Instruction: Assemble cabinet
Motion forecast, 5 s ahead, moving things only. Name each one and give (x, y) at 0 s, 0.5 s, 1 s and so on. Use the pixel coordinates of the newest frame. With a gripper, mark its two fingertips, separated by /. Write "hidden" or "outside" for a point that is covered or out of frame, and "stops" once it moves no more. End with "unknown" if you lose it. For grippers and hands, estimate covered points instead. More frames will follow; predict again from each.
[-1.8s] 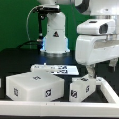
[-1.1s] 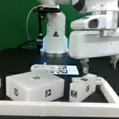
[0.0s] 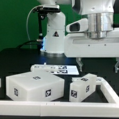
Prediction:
narrow white cabinet top block: (83, 88) (83, 88) (83, 88) (86, 73) (89, 62) (78, 59) (63, 53) (53, 56) (36, 60) (19, 64) (19, 71)
gripper: (85, 71)/(112, 72) (77, 75)/(102, 76) (79, 80)/(97, 82) (87, 71)/(96, 72) (86, 55)/(95, 55) (78, 47)/(86, 47) (62, 45)/(69, 45) (44, 48)/(50, 48) (41, 51)/(47, 52) (16, 58)/(23, 58) (17, 64)/(23, 65)

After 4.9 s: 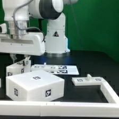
white cabinet door with handle: (88, 81) (88, 81) (88, 81) (88, 81) (88, 81) (88, 81) (88, 81) (88, 81) (88, 81) (85, 74) (82, 71)
gripper: (17, 64)/(23, 65) (13, 64)/(28, 65) (26, 56)/(46, 57) (31, 56)/(51, 58) (58, 61)/(79, 62) (66, 66)/(87, 66) (77, 73)/(98, 73) (78, 79)/(99, 79) (84, 79)/(93, 79) (84, 70)/(85, 70) (81, 70)/(82, 70)

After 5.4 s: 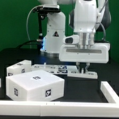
gripper: (82, 72)/(83, 72) (75, 66)/(89, 66) (70, 68)/(90, 69) (74, 67)/(92, 65) (77, 67)/(87, 63) (77, 71)/(77, 66) (82, 71)/(72, 66) (70, 78)/(55, 74) (81, 82)/(66, 81) (85, 82)/(70, 81) (78, 78)/(66, 77)

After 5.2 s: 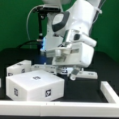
large white cabinet body: (35, 87) (35, 87) (35, 87) (35, 87) (32, 87) (28, 87) (27, 87) (28, 88) (29, 88) stops
gripper: (73, 78)/(61, 78) (65, 82)/(57, 80) (66, 82)/(56, 80) (64, 82)/(53, 80) (63, 83)/(50, 80) (60, 83)/(44, 79) (55, 82)/(48, 80) (51, 79)/(51, 79) (54, 80)/(52, 80) (61, 83)/(50, 82) (61, 86)/(47, 84)

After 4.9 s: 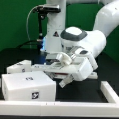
large white cabinet body: (29, 88) (29, 88) (27, 88) (27, 87) (33, 83) (42, 76) (33, 75) (23, 76) (20, 78) stops
gripper: (61, 86)/(47, 83) (61, 87)/(48, 84) (56, 86)/(52, 85) (55, 86)/(52, 85) (60, 80)/(57, 80) (65, 54)/(62, 55) (48, 48)/(46, 48) (37, 50)/(36, 50) (34, 53)/(33, 53) (36, 52)/(31, 54) (37, 32)/(34, 39)

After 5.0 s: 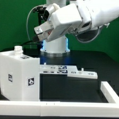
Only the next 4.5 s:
gripper: (37, 32)/(34, 39) (35, 31)/(32, 39) (25, 10)/(30, 24) (15, 6)/(28, 20) outside/(32, 15) (8, 6)/(30, 19) (12, 24)/(33, 35) (6, 23)/(28, 34) (13, 49)/(33, 58) (13, 50)/(32, 59)

